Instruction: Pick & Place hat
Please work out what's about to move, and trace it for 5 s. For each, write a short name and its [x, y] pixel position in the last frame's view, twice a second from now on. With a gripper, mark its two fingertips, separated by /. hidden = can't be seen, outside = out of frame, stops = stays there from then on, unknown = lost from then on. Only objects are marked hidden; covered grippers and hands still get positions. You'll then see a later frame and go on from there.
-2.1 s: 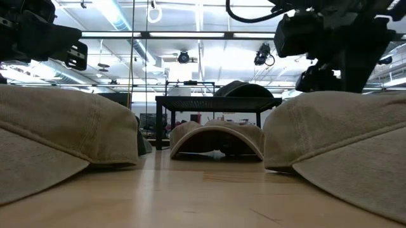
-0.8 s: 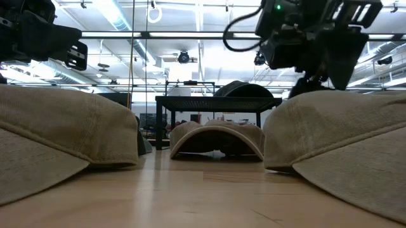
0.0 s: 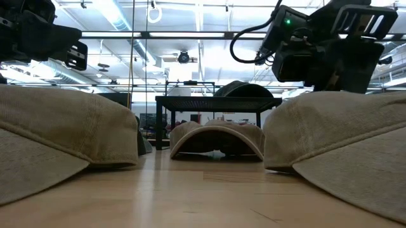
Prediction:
tan baseball cap: [350, 147] [350, 146] [349, 144] [348, 143] [347, 140] [341, 125] [329, 103] [287, 49] [258, 16] [244, 0] hidden
robot's right gripper: [357, 96]/[338, 128] [357, 93]/[339, 123] [347, 101]/[340, 113] [342, 103]/[339, 108] [343, 99]/[340, 104] [329, 52]/[326, 58] [335, 14]/[331, 21] outside outside outside outside

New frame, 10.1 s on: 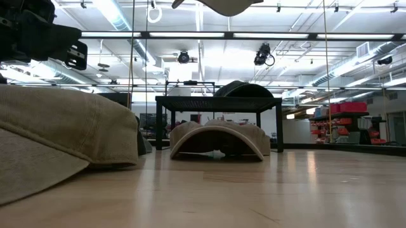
tan baseball cap: [226, 3] [225, 4] [225, 4] [225, 4] [213, 8] [201, 19] [204, 26] [202, 31] [197, 39] [200, 43] [197, 22]
robot's right gripper: outside outside outside outside outside outside outside/[209, 1] [203, 6]/[203, 8] [204, 11]/[203, 12] [202, 19]/[202, 20] outside

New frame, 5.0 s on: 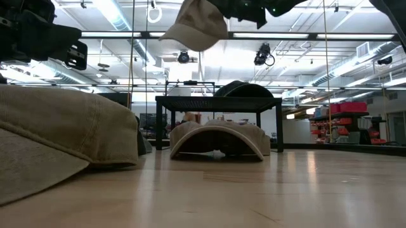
tan baseball cap: [197, 22] [191, 16] [187, 42] [188, 47] [189, 51] [190, 55] [190, 56] [190, 56] [190, 56] [191, 53] [193, 49]
robot's right gripper: outside outside [187, 19]/[187, 20] [192, 29]/[191, 31] [193, 29]/[192, 31] [192, 30]/[191, 32] [192, 31]/[191, 32] [192, 31]/[191, 32] [192, 31]/[191, 32] [194, 25]/[193, 27] [198, 23]/[197, 25]

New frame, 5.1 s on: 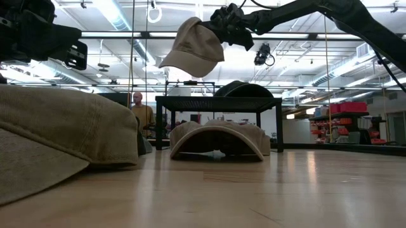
tan baseball cap: [193, 49] [194, 43] [195, 37] [195, 44] [195, 58] [196, 65] [201, 68] [203, 69] [204, 70] [206, 72] [204, 74]
robot's right gripper: [198, 23]/[197, 25] [200, 16]/[198, 18] [200, 10]/[199, 11] [203, 21]/[202, 22] [202, 34]/[201, 36] [200, 38]/[199, 40] [204, 41]/[203, 43] [205, 41]/[204, 42] [206, 41]/[203, 43] [204, 41]/[201, 46] [199, 45]/[195, 54]

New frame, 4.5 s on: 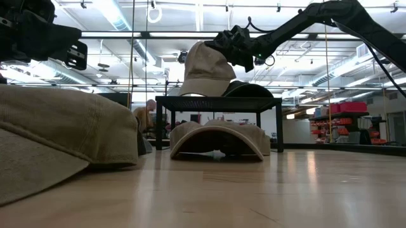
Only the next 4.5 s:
tan baseball cap: [206, 72] [204, 74] [203, 77] [203, 78] [201, 75] [198, 74] [197, 73] [193, 71] stops
robot's right gripper: [204, 41]/[201, 46] [199, 45]/[195, 54] [198, 42]/[193, 54] [199, 41]/[193, 54] [195, 39]/[189, 51] [193, 35]/[187, 47] [192, 33]/[185, 45] [189, 30]/[182, 42] [191, 27]/[183, 39] [189, 31]/[182, 44]

